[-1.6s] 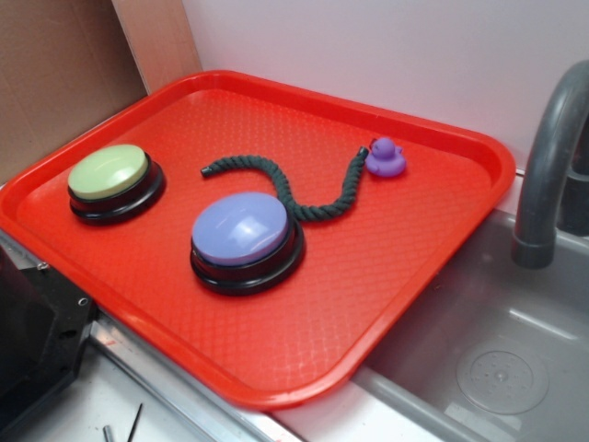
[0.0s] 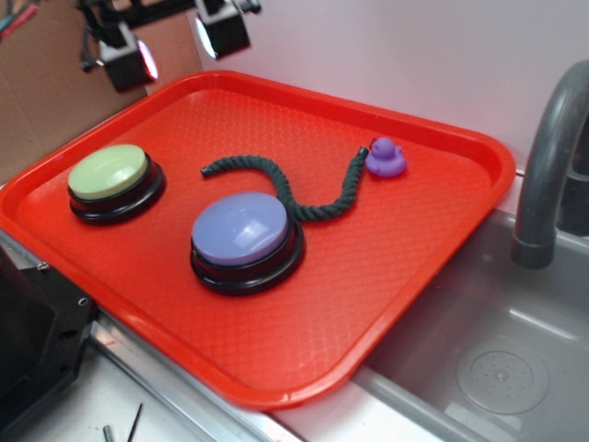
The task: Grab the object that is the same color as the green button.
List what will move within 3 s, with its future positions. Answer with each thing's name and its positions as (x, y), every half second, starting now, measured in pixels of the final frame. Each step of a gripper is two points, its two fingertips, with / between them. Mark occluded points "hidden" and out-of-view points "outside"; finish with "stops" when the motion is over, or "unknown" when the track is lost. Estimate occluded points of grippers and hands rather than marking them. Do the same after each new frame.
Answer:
dark green rope: (287, 196) (287, 196) (287, 196) (287, 196) (274, 184) (234, 147) (191, 103)
robot's right gripper: (152, 85)/(227, 57) (218, 158)/(282, 131) (251, 181)/(310, 156) (261, 174)/(297, 158) (254, 149)/(275, 142) (229, 44)/(248, 41) outside

